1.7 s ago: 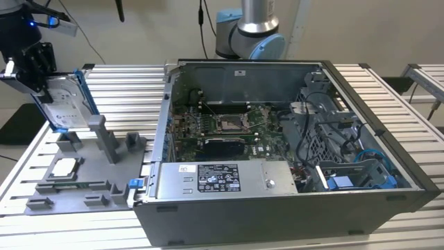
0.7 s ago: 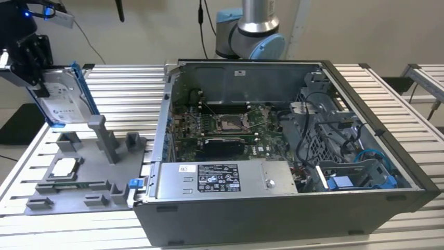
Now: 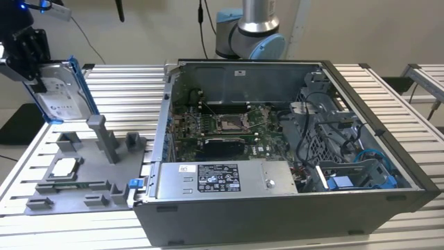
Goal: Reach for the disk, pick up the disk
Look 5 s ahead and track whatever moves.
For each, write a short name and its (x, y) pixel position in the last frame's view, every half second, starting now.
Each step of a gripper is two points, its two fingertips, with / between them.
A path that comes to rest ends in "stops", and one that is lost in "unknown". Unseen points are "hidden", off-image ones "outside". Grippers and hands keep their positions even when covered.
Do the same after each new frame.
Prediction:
hard disk in blue caddy: (61, 92) (60, 90) (58, 87) (56, 84) (53, 79) (50, 73) (47, 68) (44, 62) (41, 56) (38, 50) (35, 43)
gripper: (48, 94)/(48, 94) (47, 91)/(47, 91) (45, 88)/(45, 88) (44, 85)/(44, 85) (41, 80)/(41, 80) (38, 75)/(38, 75) (35, 70)/(35, 70) (33, 66)/(33, 66) (29, 59)/(29, 59) (25, 51)/(25, 51) (21, 43)/(21, 43)

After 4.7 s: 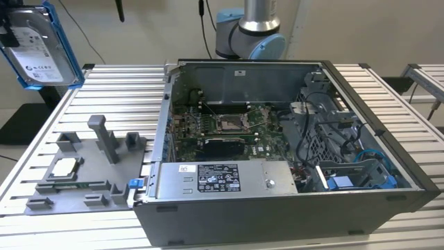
hard disk in blue caddy: (37, 47) (33, 40) (30, 34) (26, 27) (24, 22) (22, 17) (19, 12) (21, 12) (22, 12) (23, 12) (26, 12)
gripper: (24, 48)/(24, 48) (20, 41)/(20, 41) (15, 33)/(15, 33) (11, 25)/(11, 25) (7, 18)/(7, 18) (5, 13)/(5, 13) (3, 9)/(3, 9) (2, 8)/(2, 8) (2, 8)/(2, 8) (4, 8)/(4, 8) (12, 8)/(12, 8)

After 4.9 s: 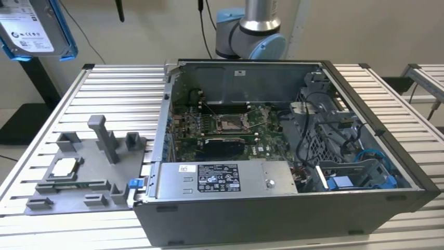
hard disk in blue caddy: (24, 12) (34, 12) (43, 12) (52, 12) (61, 12) (71, 12) (80, 12) (89, 12) (99, 12) (104, 12) (110, 12)
gripper: (10, 8)/(10, 8) (21, 8)/(21, 8) (33, 9)/(33, 9) (45, 9)/(45, 9) (57, 9)/(57, 9) (68, 9)/(68, 9) (78, 10)/(78, 10) (88, 10)/(88, 10) (97, 10)/(97, 10) (105, 10)/(105, 10) (112, 10)/(112, 10)

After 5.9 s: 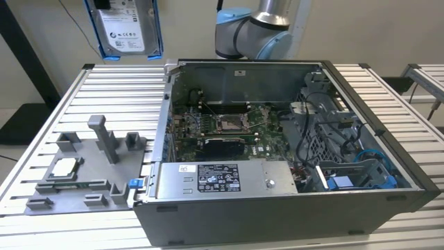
hard disk in blue caddy: (123, 12) (129, 12) (135, 12) (143, 12) (151, 12) (159, 12) (167, 12) (175, 12) (183, 12) (191, 12) (198, 12)
gripper: (124, 10)/(124, 10) (133, 11)/(133, 11) (140, 11)/(140, 11) (147, 11)/(147, 11) (156, 11)/(156, 11) (165, 11)/(165, 11) (173, 11)/(173, 11) (182, 12)/(182, 12) (190, 12)/(190, 12) (198, 12)/(198, 12) (206, 12)/(206, 12)

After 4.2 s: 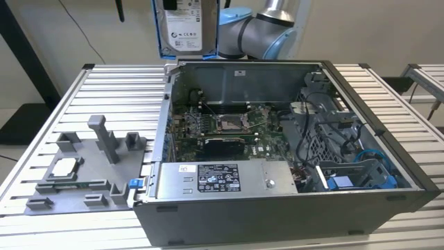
hard disk in blue caddy: (186, 12) (194, 12) (201, 12) (209, 12) (217, 12) (226, 12) (236, 12) (246, 12) (256, 12) (266, 12) (276, 12)
gripper: (193, 12)/(193, 12) (201, 12)/(201, 12) (209, 12)/(209, 12) (217, 12)/(217, 12) (225, 12)/(225, 12) (234, 13)/(234, 13) (244, 13)/(244, 13) (254, 13)/(254, 13) (264, 13)/(264, 13) (274, 13)/(274, 13) (284, 14)/(284, 14)

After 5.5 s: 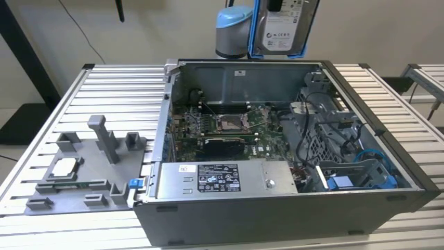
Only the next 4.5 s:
hard disk in blue caddy: (286, 12) (295, 12) (304, 12) (311, 12) (319, 12) (324, 12) (329, 12) (334, 12) stops
gripper: (293, 14)/(293, 14) (302, 14)/(302, 14) (310, 14)/(310, 14) (318, 14)/(318, 14) (326, 15)/(326, 15) (333, 15)/(333, 15) (339, 15)/(339, 15) stops

